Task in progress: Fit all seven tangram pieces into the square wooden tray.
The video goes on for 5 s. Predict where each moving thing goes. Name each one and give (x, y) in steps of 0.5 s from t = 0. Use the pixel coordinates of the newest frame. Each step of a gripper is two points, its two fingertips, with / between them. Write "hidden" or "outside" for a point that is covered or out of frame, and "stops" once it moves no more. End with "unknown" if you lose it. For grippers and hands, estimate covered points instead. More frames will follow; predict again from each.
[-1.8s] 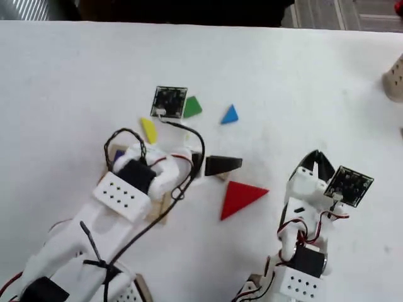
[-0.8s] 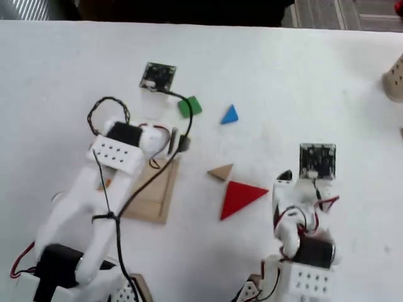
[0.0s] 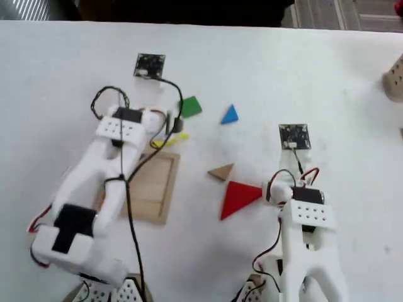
green square piece: (190, 107) (190, 107) (190, 107) (190, 107) (190, 108) (185, 115) (183, 118) stops
left gripper: (159, 127)/(179, 129) (175, 112)/(199, 116) (176, 109)/(199, 113) (175, 105)/(198, 111) (176, 104)/(198, 110) (173, 110)/(193, 114) (163, 113)/(181, 117) (148, 115)/(164, 117) (132, 118)/(146, 119) (101, 132)/(115, 131) (85, 145)/(99, 144)

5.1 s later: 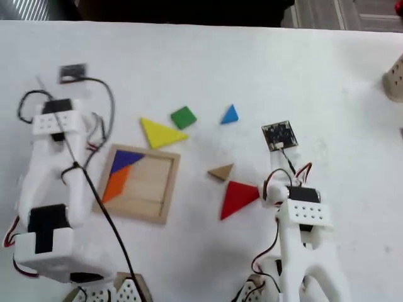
left gripper: (82, 147)/(96, 147) (117, 160)/(128, 162) (120, 167)/(131, 169) (123, 173)/(134, 177) (118, 175)/(128, 178) (115, 175)/(126, 178) (112, 167)/(122, 169) (91, 151)/(102, 148) (81, 147)/(92, 142) stops
right gripper: (266, 196)/(290, 190) (266, 196)/(290, 190) (266, 196)/(290, 190) (266, 196)/(290, 190) (266, 196)/(290, 190) (266, 196)/(290, 190) (260, 197)/(283, 190) (232, 200)/(248, 184) (220, 187)/(227, 165) (218, 180)/(227, 164) (221, 173)/(230, 161)

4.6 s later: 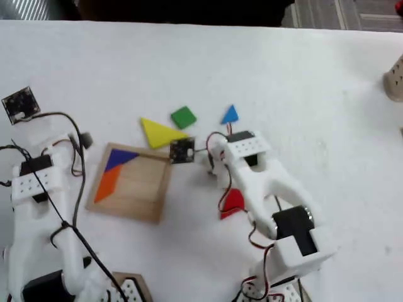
left gripper: (80, 145)/(90, 140) (80, 145)/(90, 141) (80, 145)/(91, 141) (80, 145)/(91, 141) (80, 145)/(91, 141) (72, 147)/(82, 143) (72, 147)/(83, 143) (75, 147)/(86, 143) (93, 153)/(103, 150) (128, 178)/(137, 179) (142, 185)/(151, 189)
right gripper: (217, 178)/(227, 164) (221, 172)/(231, 161) (225, 166)/(236, 158) (216, 157)/(226, 148) (188, 169)/(198, 159) (143, 181)/(150, 170) (141, 179)/(149, 166) (151, 185)/(162, 168) (210, 204)/(224, 189) (261, 214)/(278, 204) (282, 218)/(301, 209)

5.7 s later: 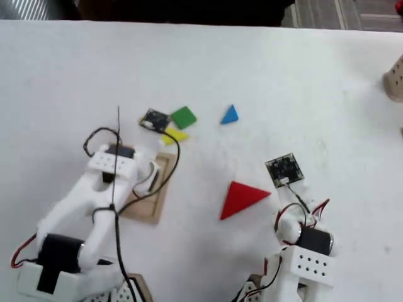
left gripper: (140, 181)/(149, 185) (145, 172)/(154, 177) (150, 167)/(159, 172) (131, 164)/(140, 167) (111, 161)/(121, 162) (75, 158)/(85, 155) (55, 153)/(64, 150) (50, 149)/(59, 144) (62, 146)/(72, 140) (66, 145)/(76, 139) (69, 144)/(79, 138)
right gripper: (283, 218)/(303, 209) (283, 218)/(303, 209) (283, 218)/(303, 209) (282, 218)/(302, 209) (281, 218)/(301, 209) (281, 218)/(300, 209) (281, 218)/(300, 209) (280, 213)/(300, 205) (269, 189)/(289, 184) (244, 149)/(265, 145) (224, 117)/(246, 115)

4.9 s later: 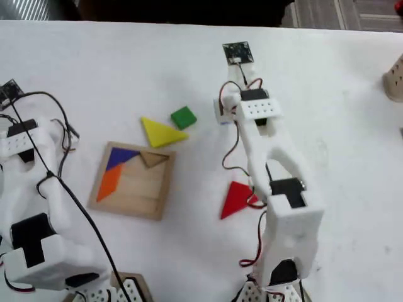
small blue triangle piece: (230, 116) (229, 117) (228, 118) (227, 119) (238, 121) hidden hidden hidden (242, 120) stops
right gripper: (225, 118)/(246, 115) (223, 115)/(244, 116) (221, 115)/(241, 119) (218, 116)/(238, 120) (228, 119)/(248, 123) (235, 121)/(253, 122) (234, 120)/(253, 120) (232, 119)/(252, 118) stops

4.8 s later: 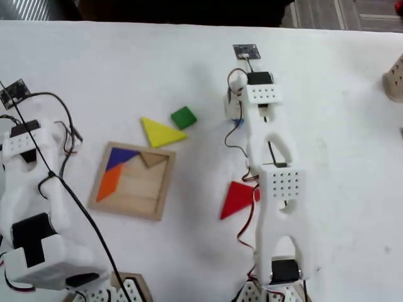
small blue triangle piece: (242, 120) (241, 123) (229, 128) (205, 148) hidden hidden (153, 187) (153, 187) hidden hidden hidden
left gripper: (72, 146)/(82, 141) (72, 146)/(82, 141) (72, 146)/(82, 141) (72, 146)/(82, 141) (72, 146)/(82, 141) (72, 145)/(82, 139) (83, 151)/(93, 146) (108, 166)/(117, 165) (142, 187)/(151, 190) (157, 194)/(167, 197) (156, 191)/(165, 195)
right gripper: (236, 118)/(249, 117) (235, 122)/(248, 120) (223, 127)/(236, 124) (191, 156)/(203, 150) (149, 192)/(160, 183) (159, 192)/(172, 180) (201, 192)/(217, 181) (248, 196)/(266, 187) (259, 197)/(278, 190) stops

